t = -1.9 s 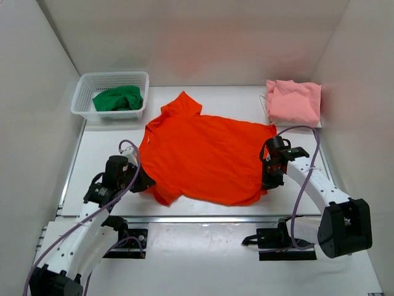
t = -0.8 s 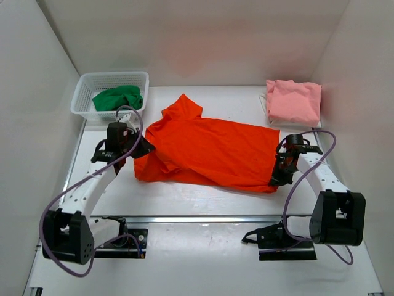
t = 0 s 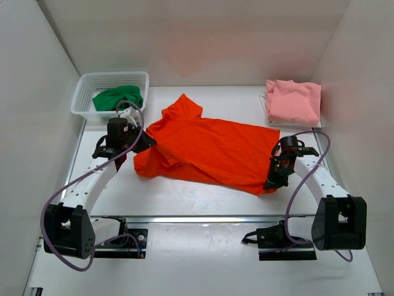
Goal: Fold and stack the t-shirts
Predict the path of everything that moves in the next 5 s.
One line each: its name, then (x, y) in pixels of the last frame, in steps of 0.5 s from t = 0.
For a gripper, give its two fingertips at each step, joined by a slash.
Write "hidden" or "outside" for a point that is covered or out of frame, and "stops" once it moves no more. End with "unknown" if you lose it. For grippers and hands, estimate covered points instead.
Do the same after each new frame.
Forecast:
orange t-shirt: (204, 149) (206, 150) (209, 152) (211, 154) (211, 153) (210, 150) (209, 149) (208, 148) (202, 148) (188, 151) (183, 164)
robot's left gripper: (155, 141)/(155, 141) (151, 143)/(151, 143) (150, 143)/(150, 143) (151, 143)/(151, 143) (156, 128)/(156, 128) (158, 121)/(158, 121) (160, 122)/(160, 122) (162, 120)/(162, 120) (160, 103)/(160, 103) (97, 70)/(97, 70) (108, 64)/(108, 64)
robot's right gripper: (264, 188)/(265, 188) (265, 195)/(266, 196) (266, 198)/(267, 199) (267, 210)/(268, 210) (263, 204)/(264, 205) (262, 191)/(263, 192) (266, 176)/(267, 177) (274, 174)/(274, 175) (268, 145)/(269, 146) (298, 98)/(300, 98) (305, 87)/(306, 87)

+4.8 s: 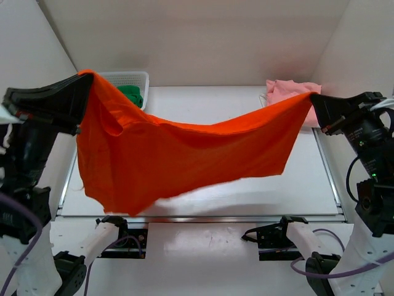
orange t-shirt: (179, 152) (190, 131) (200, 84) (209, 112) (207, 145) (206, 143) (204, 140) stops
robot's left gripper: (91, 68)/(91, 68) (143, 67)/(143, 67) (131, 30)/(131, 30) (159, 142)/(159, 142) (159, 166)/(159, 166) (159, 143)/(159, 143) (159, 135)/(159, 135) (156, 132)/(156, 132) (144, 133)/(154, 129) (139, 172)/(145, 167) (153, 170)/(154, 169)
robot's right gripper: (311, 90)/(313, 90) (283, 91)/(284, 91) (292, 55)/(293, 55) (270, 145)/(271, 146) (270, 187)/(271, 188) (271, 173)/(272, 174) (271, 168)/(272, 168) (273, 162)/(274, 163) (269, 152)/(280, 157) (266, 164)/(278, 171) (266, 165)/(279, 172)

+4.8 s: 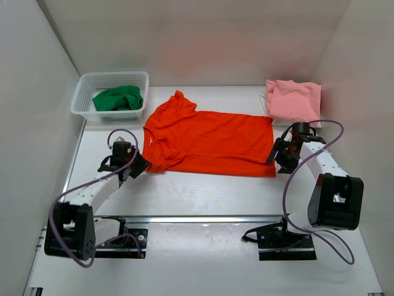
orange t-shirt: (204, 139) (204, 139) (205, 143) (205, 152) (205, 155) (205, 155) (211, 161) (213, 163) stops
robot's left gripper: (144, 169)/(150, 164) (151, 170)/(151, 170) (148, 173)/(148, 173) (145, 183)/(145, 183) (142, 167)/(145, 165) (153, 179)/(153, 179) (151, 188)/(151, 188) (160, 134)/(166, 131) (163, 120)/(173, 117) (168, 112)/(177, 110) (175, 115)/(183, 113)
robot's right gripper: (266, 164)/(279, 171) (264, 170)/(270, 174) (268, 177)/(270, 178) (278, 188)/(280, 188) (278, 176)/(280, 177) (263, 184)/(264, 185) (274, 187)/(275, 188) (263, 161)/(269, 163) (263, 140)/(270, 143) (262, 140)/(269, 143) (271, 143)/(280, 148)

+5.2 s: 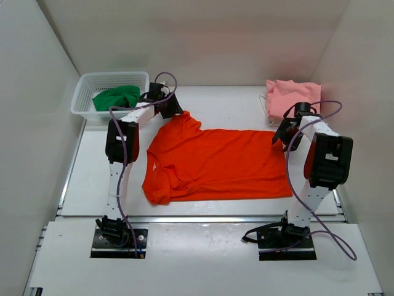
orange t-shirt: (213, 163) (213, 163) (213, 163) (213, 163) (213, 162) (213, 162) (214, 173) (214, 176) (214, 176) (215, 176) (214, 170)
robot's left gripper: (175, 116)/(183, 113) (178, 122)/(182, 119) (181, 121)/(181, 121) (179, 119)/(179, 119) (179, 118)/(179, 118) (174, 119)/(174, 119) (165, 148)/(165, 148) (162, 164)/(162, 164) (156, 155)/(161, 154) (167, 172)/(170, 171) (188, 141)/(189, 140)
robot's right gripper: (273, 144)/(283, 150) (270, 138)/(282, 144) (270, 134)/(281, 141) (274, 129)/(281, 133) (275, 133)/(276, 134) (280, 133)/(281, 134) (285, 154)/(287, 155) (285, 159)/(287, 160) (282, 160)/(294, 168) (260, 159)/(272, 165) (238, 188)/(251, 192)

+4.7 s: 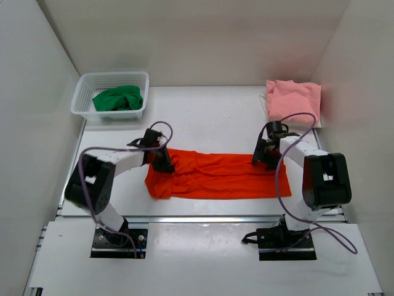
orange t-shirt: (215, 175) (213, 165) (207, 162) (206, 162) (206, 162) (206, 162) (207, 162) (207, 162) (204, 150) (203, 142) (203, 139)
robot's left gripper: (171, 171)/(174, 170) (195, 126)/(196, 126) (202, 116)/(203, 116) (189, 116)/(192, 115) (182, 209)/(185, 209) (185, 214)/(195, 214) (192, 212)/(206, 211) (193, 216)/(193, 216) (190, 187)/(190, 187) (187, 163)/(187, 163) (189, 147)/(189, 147)
robot's right gripper: (254, 165)/(266, 169) (224, 196)/(236, 199) (198, 200)/(210, 200) (212, 180)/(225, 180) (227, 207)/(241, 209) (226, 217)/(238, 219) (226, 214)/(238, 216) (232, 216)/(234, 216) (227, 193)/(229, 193) (225, 159)/(226, 159) (225, 141)/(226, 141)

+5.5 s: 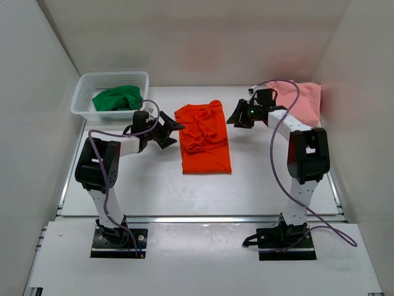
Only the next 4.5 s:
orange t-shirt: (204, 138) (204, 138) (203, 138) (201, 138) (196, 142) (190, 153) (187, 158) (185, 158) (184, 155) (184, 150)
robot's left gripper: (177, 140)/(185, 128) (195, 159)/(195, 159) (181, 170)/(189, 165) (189, 169)/(189, 169) (183, 170)/(183, 170) (176, 171)/(176, 171) (169, 185)/(169, 185) (166, 186)/(166, 186) (166, 175)/(166, 175) (165, 151)/(165, 151)
robot's right gripper: (227, 122)/(233, 125) (225, 154)/(233, 156) (224, 170)/(234, 173) (226, 171)/(227, 171) (227, 161)/(228, 161) (217, 169)/(222, 170) (205, 199)/(216, 204) (201, 195)/(202, 195) (206, 175)/(207, 175) (207, 146)/(209, 146)

